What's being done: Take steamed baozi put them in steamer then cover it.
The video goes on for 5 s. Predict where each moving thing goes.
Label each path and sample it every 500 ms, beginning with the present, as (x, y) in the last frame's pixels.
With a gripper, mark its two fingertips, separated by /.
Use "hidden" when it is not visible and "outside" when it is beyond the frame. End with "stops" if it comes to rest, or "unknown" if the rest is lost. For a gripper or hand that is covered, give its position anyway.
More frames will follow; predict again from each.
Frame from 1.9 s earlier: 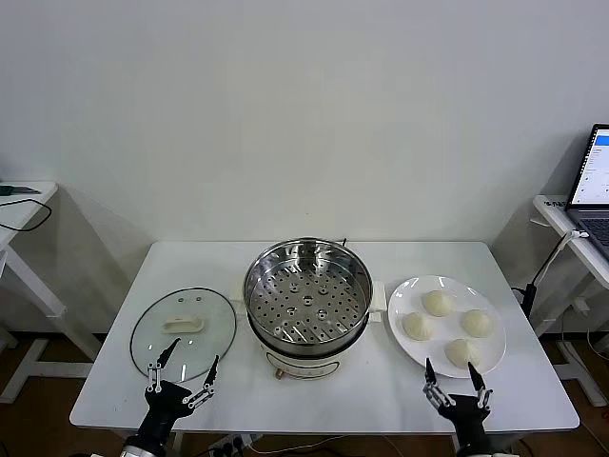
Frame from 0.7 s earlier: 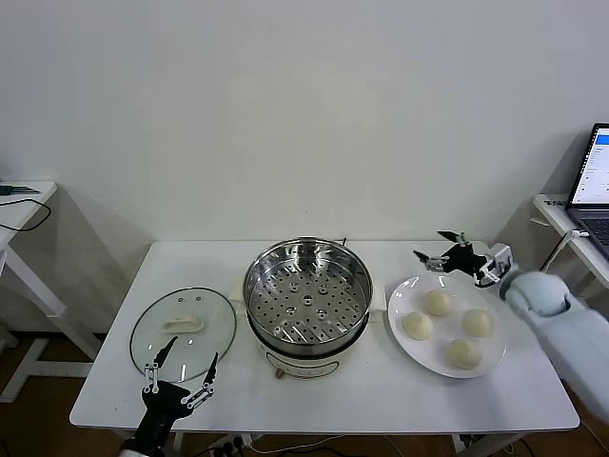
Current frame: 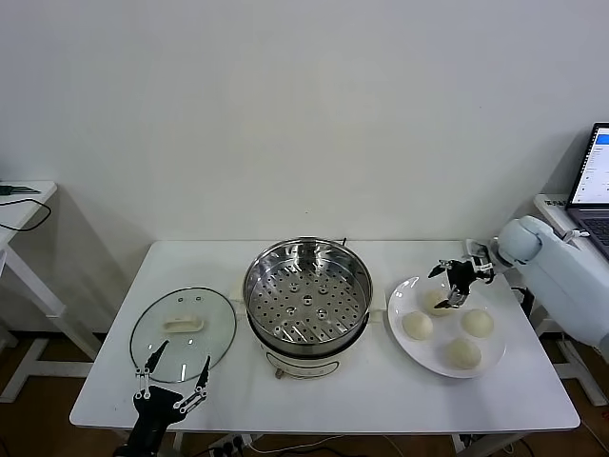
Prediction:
white baozi: (438, 303) (438, 303) (437, 300) (417, 262) (363, 234) (321, 250) (310, 265) (307, 271) stops
robot's right gripper: (437, 281)/(444, 311) (439, 290)/(450, 318) (437, 293)/(446, 315) (417, 251)/(432, 274) (343, 221)/(370, 236) (306, 256)/(336, 260) (299, 272)/(328, 274) (297, 272)/(331, 275) (341, 233)/(370, 256) (410, 264)/(427, 294) (421, 301)/(433, 330)

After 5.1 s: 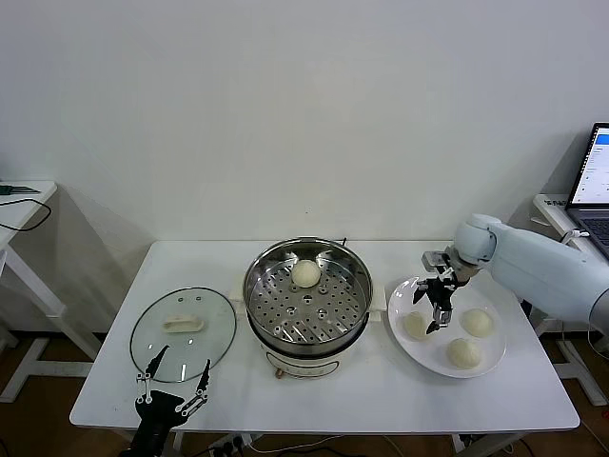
white baozi: (418, 326) (418, 326) (422, 310) (370, 292) (318, 274) (288, 288) (274, 299) stops
robot's right gripper: (420, 305)/(432, 335) (417, 313)/(427, 340) (420, 299)/(430, 322) (378, 246)/(392, 270) (316, 259)/(331, 281) (286, 281)/(299, 302) (274, 289)/(287, 310) (274, 278)/(291, 308) (359, 256)/(378, 287) (438, 296)/(457, 328) (456, 330)/(473, 362)

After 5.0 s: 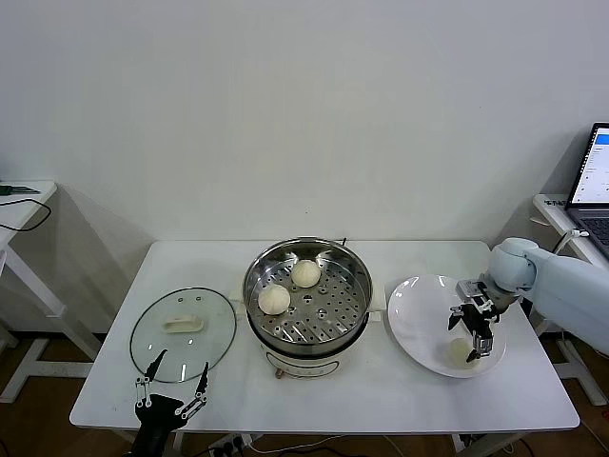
white baozi: (463, 353) (457, 339) (451, 326) (382, 260) (334, 290) (314, 315) (310, 324) stops
robot's right gripper: (456, 330)/(473, 362) (458, 341)/(472, 368) (446, 316)/(460, 339) (371, 256)/(396, 273) (311, 288)/(342, 290) (304, 320)/(335, 314) (299, 333)/(334, 323) (300, 301)/(339, 298) (392, 233)/(418, 260) (469, 271)/(483, 301) (483, 303)/(494, 334)

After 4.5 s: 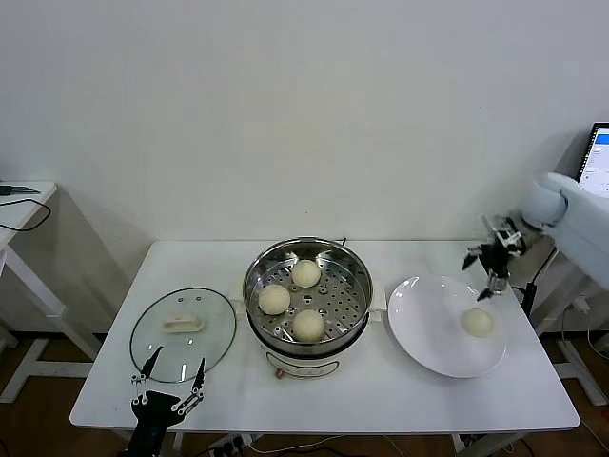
white baozi: (478, 323) (477, 320) (477, 317) (477, 314) (430, 263) (360, 255) (344, 279) (339, 290) stops
robot's left gripper: (159, 349)/(203, 361) (158, 351)/(202, 362) (156, 350)/(200, 362) (153, 345)/(198, 356) (159, 343)/(203, 354) (161, 339)/(205, 351) (159, 338)/(203, 349) (156, 338)/(201, 350) (154, 338)/(199, 349) (150, 332)/(195, 344) (146, 317)/(190, 331)
robot's right gripper: (469, 271)/(483, 301) (483, 303)/(494, 334) (481, 310)/(489, 338) (479, 306)/(486, 329) (433, 249)/(443, 271) (360, 246)/(373, 269) (343, 271)/(357, 292) (337, 282)/(351, 303) (335, 279)/(353, 307) (321, 250)/(335, 283) (349, 153)/(328, 187)

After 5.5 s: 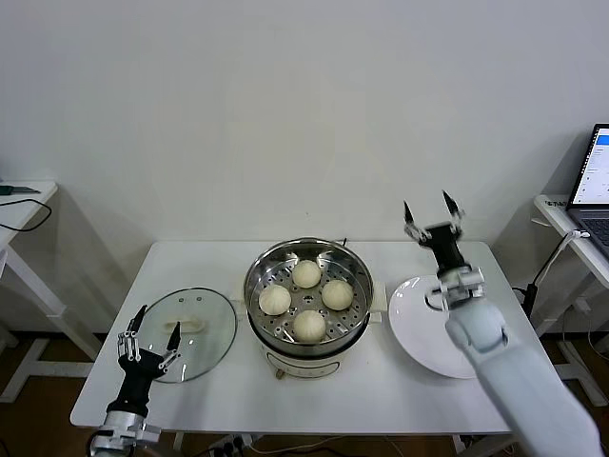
glass lid with white handle: (183, 334) (183, 334) (183, 334) (183, 334) (183, 334) (183, 334) (183, 334) (174, 327) (160, 316) (150, 272) (228, 262)
robot's left gripper: (145, 307)/(182, 324) (157, 318)/(175, 337) (169, 318)/(181, 337) (170, 311)/(180, 329) (174, 306)/(184, 325) (175, 300)/(185, 318) (177, 298)/(185, 314) (181, 305)/(183, 309) (167, 298)/(169, 301) (129, 246)/(131, 249) (202, 220)/(205, 224)
robot's right gripper: (447, 191)/(408, 201) (473, 271)/(434, 269) (478, 299)/(439, 293) (476, 308)/(437, 302) (474, 310)/(436, 305) (471, 312)/(433, 308) (471, 312)/(432, 307) (470, 311)/(432, 306) (470, 311)/(431, 306) (472, 311)/(433, 306) (474, 313)/(436, 308)

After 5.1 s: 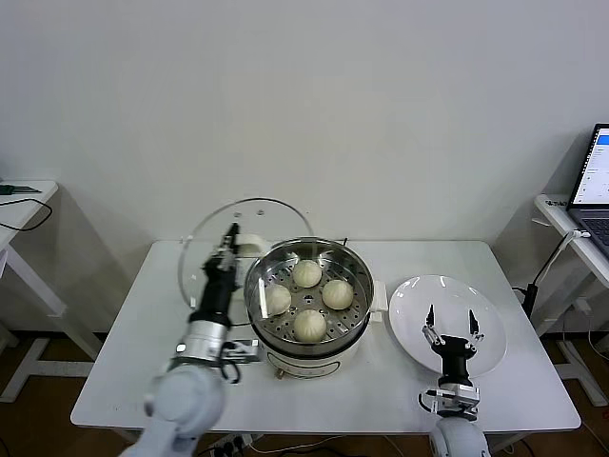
glass lid with white handle: (247, 262) (268, 271) (288, 280) (308, 288) stops
robot's left gripper: (223, 223)/(225, 226) (290, 245)/(291, 249) (304, 250)/(304, 254) (307, 252)/(307, 256) (309, 252)/(309, 256) (309, 254)/(309, 258) (309, 256)/(309, 259) (309, 250)/(309, 264) (306, 249)/(308, 271) (293, 251)/(299, 279) (229, 248)/(252, 276)

